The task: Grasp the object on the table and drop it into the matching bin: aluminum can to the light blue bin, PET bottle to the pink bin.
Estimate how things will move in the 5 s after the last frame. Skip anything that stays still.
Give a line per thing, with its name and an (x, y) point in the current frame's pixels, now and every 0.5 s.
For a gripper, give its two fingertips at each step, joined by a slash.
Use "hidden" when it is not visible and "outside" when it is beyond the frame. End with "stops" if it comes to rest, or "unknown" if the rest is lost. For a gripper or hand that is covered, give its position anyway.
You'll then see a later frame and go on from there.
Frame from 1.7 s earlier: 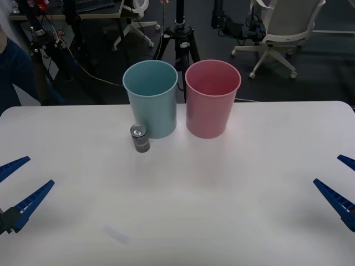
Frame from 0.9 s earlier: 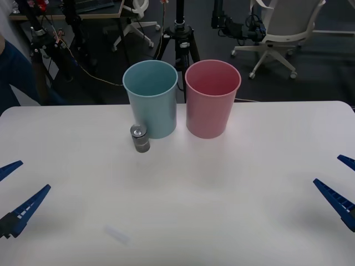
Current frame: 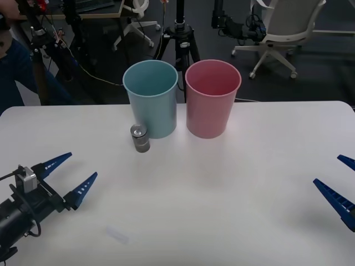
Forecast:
silver aluminum can: (140, 138) (140, 138) (140, 138) (140, 138) (140, 138) (141, 138) (142, 138) (138, 139) (119, 140) (94, 145) (77, 142)
robot's left gripper: (95, 173)/(71, 155) (122, 166)/(98, 149) (134, 154)/(111, 140) (146, 149)/(122, 136) (153, 141)/(128, 130) (158, 138)/(133, 128) (152, 135)/(142, 131) (144, 132)/(143, 132) (125, 133)/(123, 132) (100, 138)/(98, 137) (82, 135)/(81, 135)

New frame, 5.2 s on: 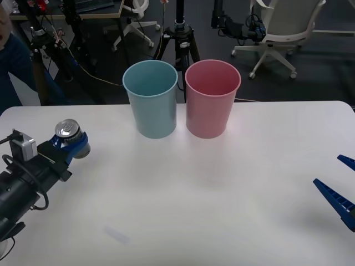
silver aluminum can: (73, 139) (63, 107) (83, 68) (112, 57) (141, 47) (147, 54) (146, 96) (150, 103) stops
robot's left gripper: (81, 129)/(79, 129) (72, 97)/(70, 96) (96, 58)/(94, 57) (131, 36)/(130, 35) (154, 39)/(152, 38) (161, 42)/(148, 36) (169, 45)/(143, 33) (167, 45)/(140, 32) (141, 55)/(116, 39) (113, 77)/(89, 58) (94, 117)/(69, 96)

